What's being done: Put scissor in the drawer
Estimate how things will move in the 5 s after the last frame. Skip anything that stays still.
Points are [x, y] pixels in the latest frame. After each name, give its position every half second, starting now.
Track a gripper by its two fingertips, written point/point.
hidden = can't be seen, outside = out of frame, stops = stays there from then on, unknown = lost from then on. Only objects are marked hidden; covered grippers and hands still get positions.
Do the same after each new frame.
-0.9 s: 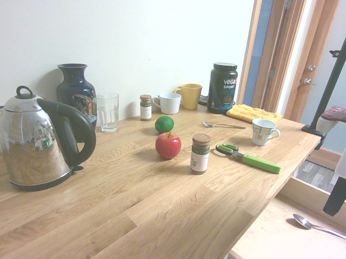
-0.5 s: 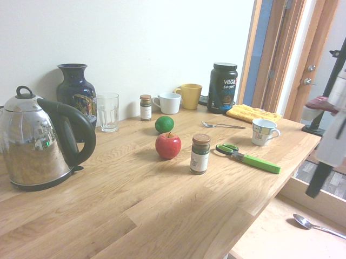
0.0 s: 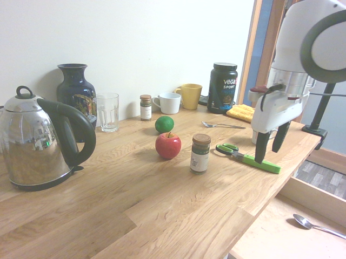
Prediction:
green scissors: [247, 159] [247, 159] [246, 158] [246, 158] [244, 157] [239, 154] [233, 151] [231, 146] [234, 139] [251, 136] [287, 147]
robot gripper: [258, 162]/[275, 152] [239, 159]/[256, 149] [235, 160]/[250, 152] [231, 161]/[244, 154] [227, 160]/[238, 155] [224, 156]/[233, 151] [221, 152]/[228, 148] [221, 145]/[227, 142] [225, 134]/[231, 132] [242, 130]/[247, 128] [278, 141]/[283, 139]

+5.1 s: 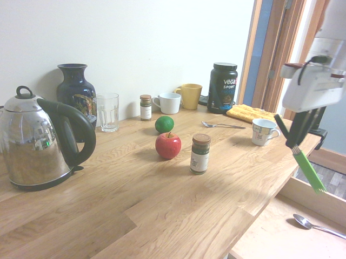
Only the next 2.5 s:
green scissors: [298, 154] [327, 190] [317, 227] [311, 242] [305, 252] [301, 251]
robot gripper: [289, 147]/[295, 145] [317, 184]/[323, 182] [307, 220]/[313, 217] [303, 239]/[309, 236] [297, 251]/[303, 248] [292, 249]/[298, 247]

